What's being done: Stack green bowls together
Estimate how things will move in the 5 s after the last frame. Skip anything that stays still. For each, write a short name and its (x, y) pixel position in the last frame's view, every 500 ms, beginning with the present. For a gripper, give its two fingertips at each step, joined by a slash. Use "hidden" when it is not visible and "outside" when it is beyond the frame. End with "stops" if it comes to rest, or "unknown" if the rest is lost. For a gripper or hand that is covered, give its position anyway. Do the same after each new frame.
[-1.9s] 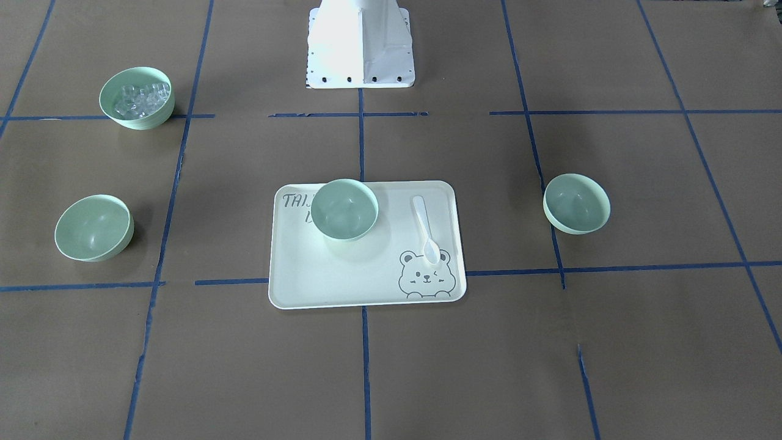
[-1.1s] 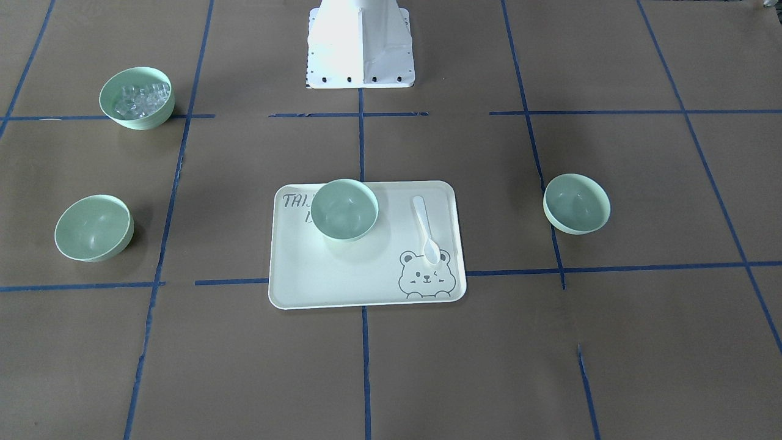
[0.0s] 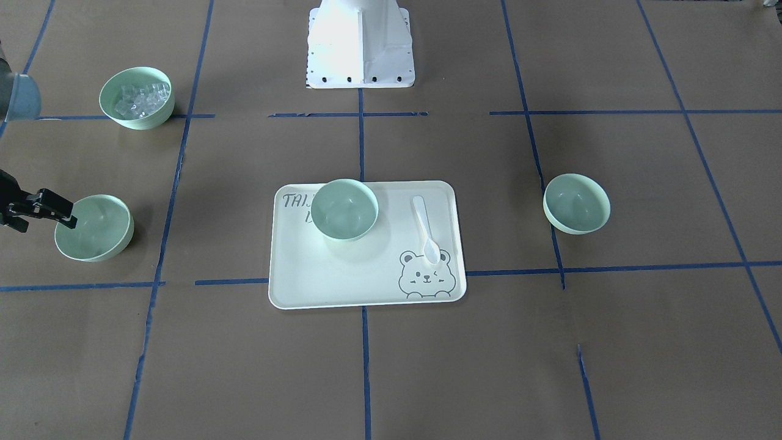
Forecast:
empty green bowl: (94, 227) (97, 227) (114, 225) (216, 206) (321, 186) (337, 189) (349, 193) (346, 200) (345, 202) stops
robot's left gripper: outside outside outside outside outside/(775, 148) outside/(771, 148) outside/(770, 148) outside/(770, 148) outside/(770, 148) (777, 172)/(732, 155) (674, 188)/(634, 181)
robot's right gripper: (76, 227)/(31, 230) (76, 233)/(45, 235) (78, 232)/(76, 232) (181, 208)/(180, 208) (297, 187)/(295, 187) (316, 183)/(314, 183) (321, 193)/(319, 193) (317, 199)/(315, 199) (317, 202)/(313, 201) (328, 202)/(297, 199) (254, 212)/(212, 206)

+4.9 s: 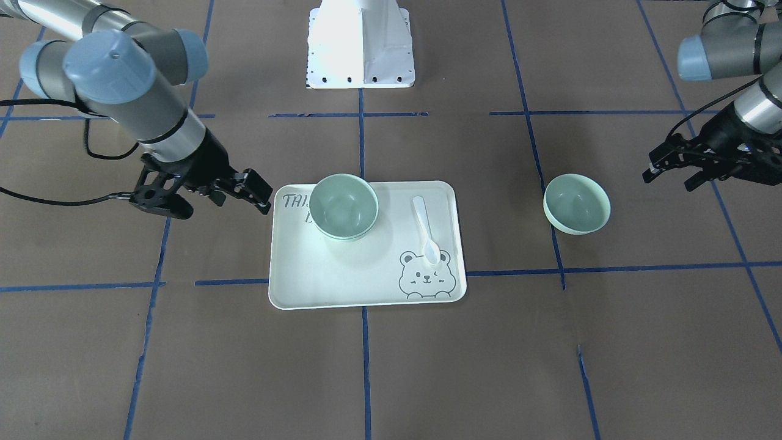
empty green bowl: (577, 204) (577, 204) (569, 204) (556, 203) (497, 208) (399, 204) (340, 197) stops
robot's left gripper: (683, 186)/(643, 178) (643, 202)/(603, 199) (621, 203)/(591, 201) (593, 203)/(591, 203) (517, 213)/(515, 213) (405, 199)/(403, 199) (373, 195)/(371, 195) (376, 196)/(374, 196) (380, 196)/(371, 196) (422, 184)/(382, 182) (542, 185)/(497, 177)
robot's right gripper: (266, 210)/(224, 203) (192, 220)/(148, 215) (182, 220)/(139, 216) (151, 224)/(107, 221) (105, 223)/(59, 221) (91, 222)/(44, 221) (91, 222)/(44, 221) (91, 222)/(44, 221) (91, 221)/(44, 220) (88, 221)/(42, 220) (25, 223)/outside

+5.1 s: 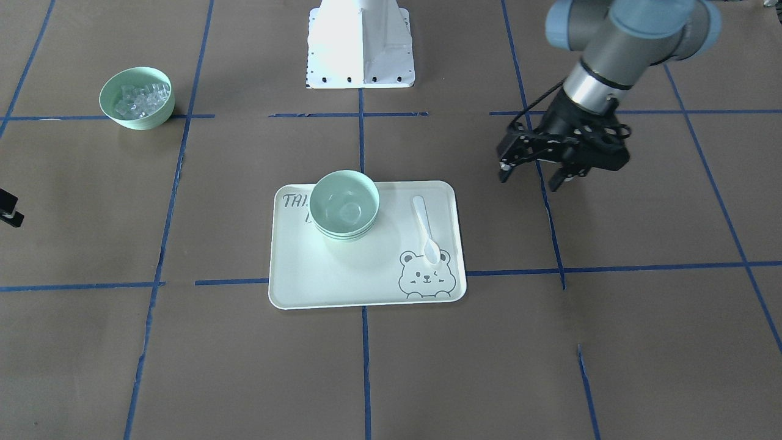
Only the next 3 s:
robot's left gripper: (569, 187)/(523, 177) (763, 186)/(705, 172) outside outside outside outside outside
robot's right gripper: (10, 223)/outside outside outside outside outside outside outside

